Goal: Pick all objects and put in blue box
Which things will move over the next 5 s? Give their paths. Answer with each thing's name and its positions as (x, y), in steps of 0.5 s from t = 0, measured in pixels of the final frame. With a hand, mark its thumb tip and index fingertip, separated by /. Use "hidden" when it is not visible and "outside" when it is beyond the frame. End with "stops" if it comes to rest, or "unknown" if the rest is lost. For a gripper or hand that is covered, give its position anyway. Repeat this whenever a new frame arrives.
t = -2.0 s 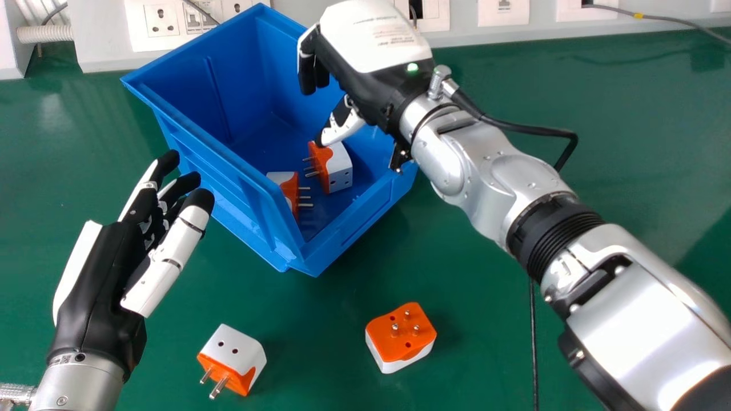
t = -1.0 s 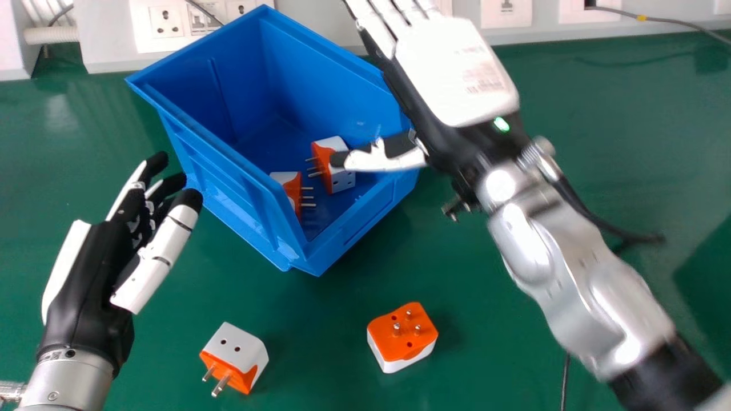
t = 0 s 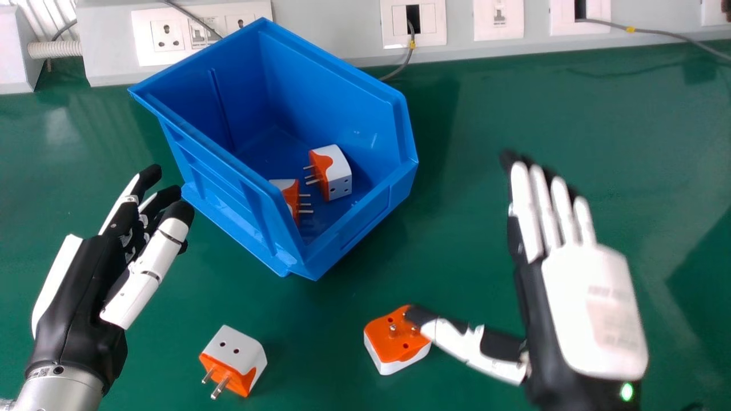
left robot hand: (184, 208)/(155, 171) (186, 210)/(158, 172) (187, 208)/(158, 170) (191, 207)/(161, 167) (194, 203)/(165, 164) (198, 201)/(169, 162) (199, 199)/(171, 160) (199, 198)/(171, 159) (199, 198)/(171, 159) (196, 193)/(169, 153) (193, 184)/(165, 146)
right robot hand: (410, 314)/(507, 158) (395, 377)/(475, 250) (404, 379)/(477, 265) (389, 390)/(458, 285) (384, 388)/(443, 286) (371, 385)/(426, 287) (356, 388)/(407, 294) (347, 385)/(396, 294) (339, 382)/(387, 292) (344, 384)/(382, 289) (354, 393)/(376, 288)

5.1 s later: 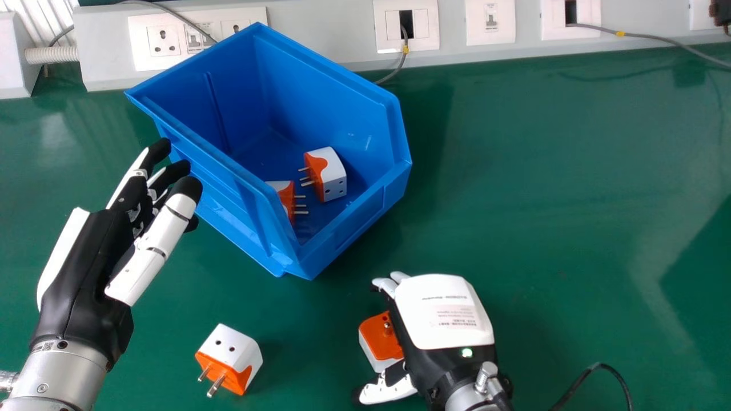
orange and white plug adapter: (393, 339) (392, 336) (391, 335) (392, 336) (397, 334) (409, 328) (429, 318) (429, 313) (430, 300) (432, 274) (431, 229)
left robot hand: (192, 183)/(164, 145) (192, 181)/(164, 143) (191, 179)/(165, 141) (188, 179)/(165, 142) (181, 179)/(159, 142) (175, 175)/(152, 140) (171, 172)/(150, 138) (173, 173)/(149, 136) (174, 174)/(148, 137) (175, 177)/(150, 140) (178, 181)/(152, 142)
right robot hand: (356, 395)/(375, 288) (354, 389)/(366, 290) (352, 387)/(360, 292) (353, 388)/(358, 291) (361, 380)/(362, 292) (378, 365)/(380, 294) (399, 346)/(407, 288) (395, 333)/(410, 280) (391, 315)/(412, 262) (391, 289)/(414, 230) (388, 248)/(411, 180)

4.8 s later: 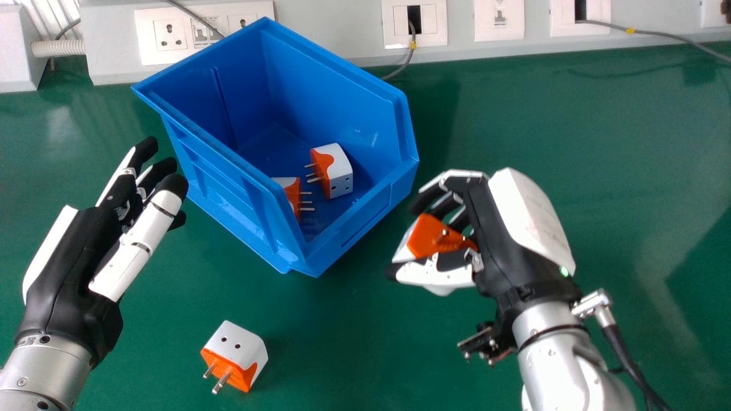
orange and white plug adapter: (434, 253) (426, 192) (389, 147) (362, 137) (339, 128) (327, 130) (320, 141) (313, 185) (312, 195) stops
orange and white plug adapter: (280, 200) (280, 200) (280, 196) (280, 196) (280, 196) (280, 196) (280, 196) (261, 182) (256, 178) stops
orange and white plug adapter: (330, 171) (330, 171) (330, 167) (330, 167) (330, 167) (330, 167) (330, 167) (328, 158) stops
left robot hand: (177, 179)/(152, 143) (180, 183)/(153, 142) (178, 200)/(148, 155) (176, 220)/(146, 173) (175, 235)/(145, 185) (176, 240)/(146, 189) (181, 238)/(152, 184) (183, 236)/(152, 181) (184, 229)/(151, 177) (185, 222)/(150, 173) (182, 220)/(150, 175)
right robot hand: (392, 272)/(416, 207) (382, 212)/(403, 140) (345, 168)/(364, 99) (324, 158)/(337, 97) (307, 153)/(311, 95) (298, 156)/(297, 99) (290, 169)/(286, 111) (292, 181)/(281, 112) (296, 169)/(283, 71) (299, 150)/(285, 20) (311, 126)/(320, 0)

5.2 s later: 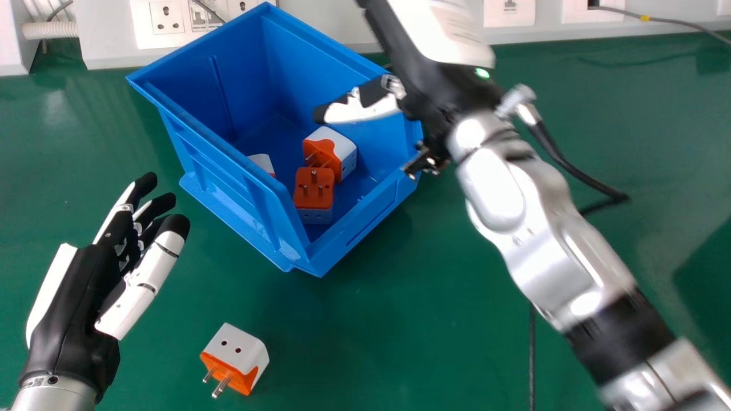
left robot hand: (179, 220)/(151, 178) (177, 225)/(145, 178) (170, 232)/(136, 184) (174, 233)/(139, 183) (178, 234)/(143, 182) (176, 231)/(141, 180) (169, 225)/(137, 177) (159, 219)/(131, 175) (148, 214)/(125, 174) (150, 212)/(128, 172) (155, 211)/(133, 171)
right robot hand: (319, 115)/(343, 0) (369, 205)/(400, 0) (385, 339)/(400, 192) (362, 364)/(353, 236) (339, 389)/(306, 280) (315, 398)/(261, 307) (289, 395)/(219, 322) (276, 389)/(188, 331) (285, 388)/(186, 337) (296, 395)/(198, 345) (299, 389)/(203, 339)

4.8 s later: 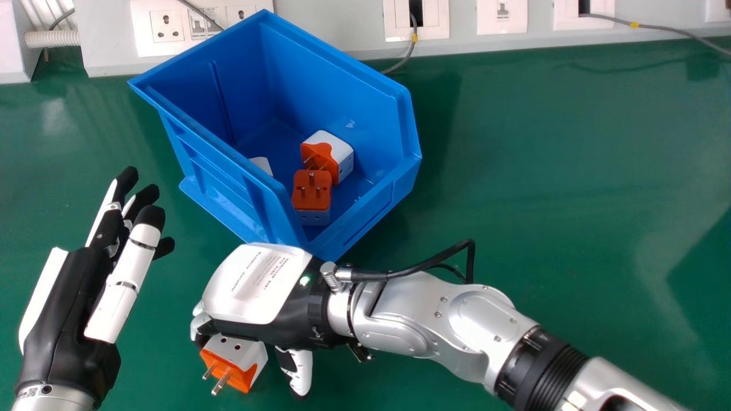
orange and white plug adapter: (234, 358) (234, 358) (234, 358) (234, 358) (234, 358) (234, 358) (233, 357) (232, 356) (241, 349) (293, 319) (345, 290)
left robot hand: (153, 212)/(131, 172) (157, 211)/(134, 171) (159, 211)/(134, 171) (159, 209)/(134, 169) (161, 207)/(137, 169) (164, 200)/(142, 163) (165, 197)/(142, 161) (165, 195)/(142, 158) stops
right robot hand: (298, 394)/(201, 342) (297, 385)/(202, 337) (287, 383)/(195, 336) (274, 388)/(180, 341) (274, 392)/(182, 344) (272, 394)/(195, 346) (265, 393)/(195, 344) (258, 392)/(194, 343) (261, 387)/(205, 335) (304, 362)/(257, 302) (347, 337)/(309, 269)

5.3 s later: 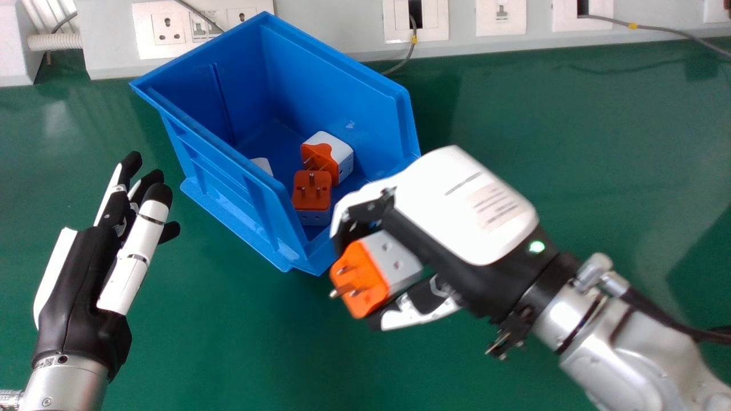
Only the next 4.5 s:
orange and white plug adapter: (313, 199) (313, 199) (313, 199) (313, 199) (313, 199) (312, 198) (308, 198) (303, 197) stops
orange and white plug adapter: (376, 272) (415, 184) (390, 124) (343, 110) (318, 118) (320, 136) (332, 156) (344, 175) (346, 182) (343, 182)
left robot hand: (160, 191)/(135, 158) (161, 191)/(135, 158) (162, 195)/(137, 161) (163, 199)/(139, 163) (166, 199)/(142, 163) (169, 198)/(144, 162) (171, 196)/(146, 159) (173, 194)/(147, 156) (177, 193)/(149, 155) (183, 192)/(152, 155)
right robot hand: (372, 322)/(340, 249) (405, 234)/(385, 164) (382, 171)/(365, 105) (340, 153)/(319, 90) (317, 158)/(292, 98) (318, 173)/(290, 109) (325, 179)/(288, 96) (333, 186)/(286, 83) (333, 185)/(284, 66) (329, 179)/(282, 46)

